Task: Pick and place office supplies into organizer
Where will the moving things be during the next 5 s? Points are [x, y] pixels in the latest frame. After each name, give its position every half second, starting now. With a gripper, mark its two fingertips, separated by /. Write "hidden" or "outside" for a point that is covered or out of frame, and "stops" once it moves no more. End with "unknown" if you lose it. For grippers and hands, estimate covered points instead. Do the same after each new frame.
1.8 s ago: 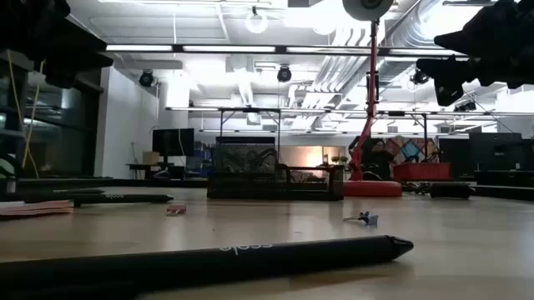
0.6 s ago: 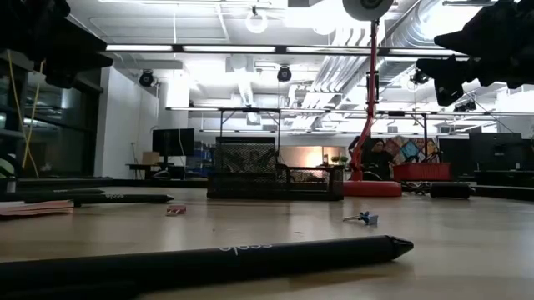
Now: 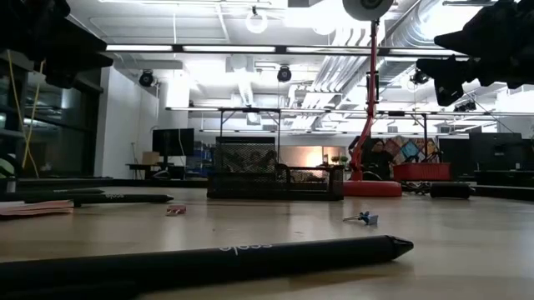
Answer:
robot's left gripper: [111, 51]/[105, 37] [112, 47]/[107, 33] [113, 39]/[108, 21] [116, 41]/[113, 22] [116, 41]/[113, 23] [115, 48]/[112, 32] [114, 52]/[111, 36] stops
robot's right gripper: [432, 44]/[414, 65] [431, 51]/[414, 57] [427, 39]/[412, 56] [405, 62]/[408, 81] [398, 77]/[395, 97] [412, 62]/[400, 89] [407, 81]/[389, 97] [383, 92]/[350, 109] [326, 103]/[315, 136] [327, 87]/[338, 106] [356, 147]/[369, 158]

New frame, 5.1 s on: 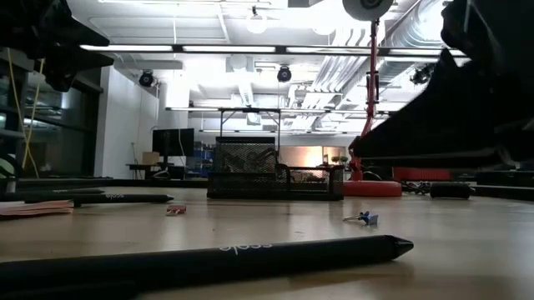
robot's right gripper: [349, 149]/[363, 158] [335, 165]/[353, 166] [343, 215]/[362, 211] [349, 221]/[361, 219] [353, 220]/[357, 219] [323, 193]/[327, 192] [276, 156]/[281, 154] [234, 133]/[239, 131] [187, 140]/[192, 139] [105, 34]/[110, 39] [182, 30]/[184, 35]

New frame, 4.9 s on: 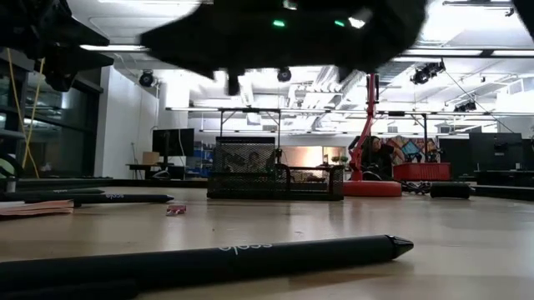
robot's right gripper: [148, 41]/[151, 45] [232, 72]/[235, 74] [243, 127]/[246, 129] [250, 160]/[253, 161] [246, 157]/[250, 158] [240, 152]/[249, 155] [222, 131]/[228, 136] [267, 161]/[276, 160] [432, 161]/[415, 172] outside outside

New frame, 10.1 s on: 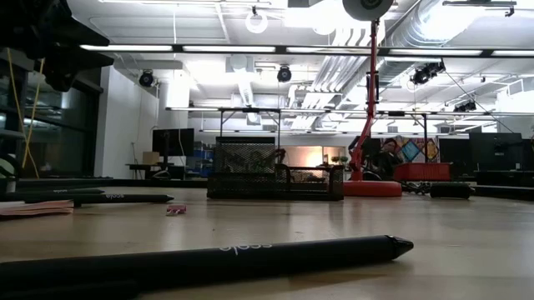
purple sticky note pad: hidden hidden [521, 179] [464, 165] [399, 157] [356, 159] [317, 159] [311, 143] [316, 165] [310, 171] [303, 177]
robot's right gripper: outside outside outside [461, 172]/[465, 176] [324, 120]/[341, 134] [285, 133]/[303, 144] [296, 157]/[314, 165] [283, 141]/[310, 149] [285, 163]/[316, 169] [273, 161]/[310, 167] [270, 146]/[310, 150]

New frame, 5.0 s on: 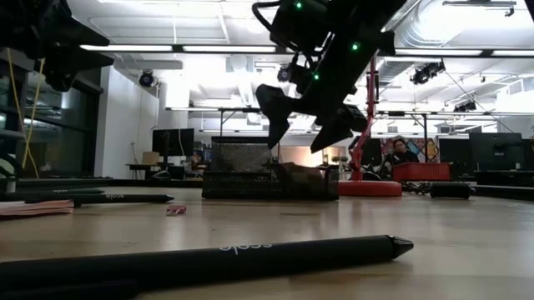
purple sticky note pad: [303, 177] [303, 184] [304, 188] [304, 188] [304, 189] [305, 189] [308, 191] stops
robot's right gripper: [270, 146]/[310, 150] [274, 137]/[311, 134] [305, 150]/[319, 143] [301, 160]/[302, 160] [299, 183]/[299, 183] [305, 192]/[305, 192] [312, 191]/[312, 191] [313, 191]/[313, 191] [309, 183]/[312, 179] [300, 182]/[305, 172] [306, 195]/[309, 187]

